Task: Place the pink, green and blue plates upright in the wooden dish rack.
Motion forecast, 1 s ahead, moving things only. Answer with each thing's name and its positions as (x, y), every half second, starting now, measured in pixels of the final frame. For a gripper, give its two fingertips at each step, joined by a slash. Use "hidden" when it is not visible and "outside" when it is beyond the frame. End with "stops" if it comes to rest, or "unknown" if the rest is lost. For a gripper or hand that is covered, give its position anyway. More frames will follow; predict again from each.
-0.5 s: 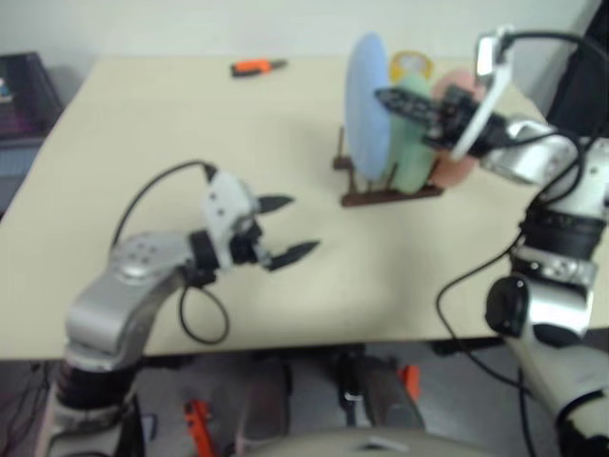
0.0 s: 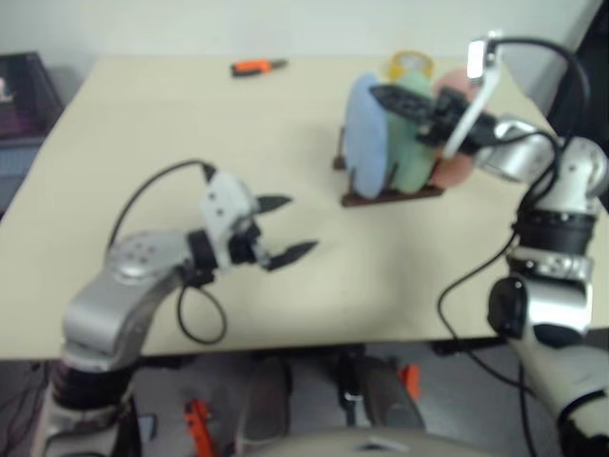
left gripper: (293, 199)/(319, 242) (274, 192)/(301, 235) (174, 180)/(204, 225)
right gripper: (369, 89)/(372, 88) (398, 75)/(409, 59) (479, 183)/(486, 149)

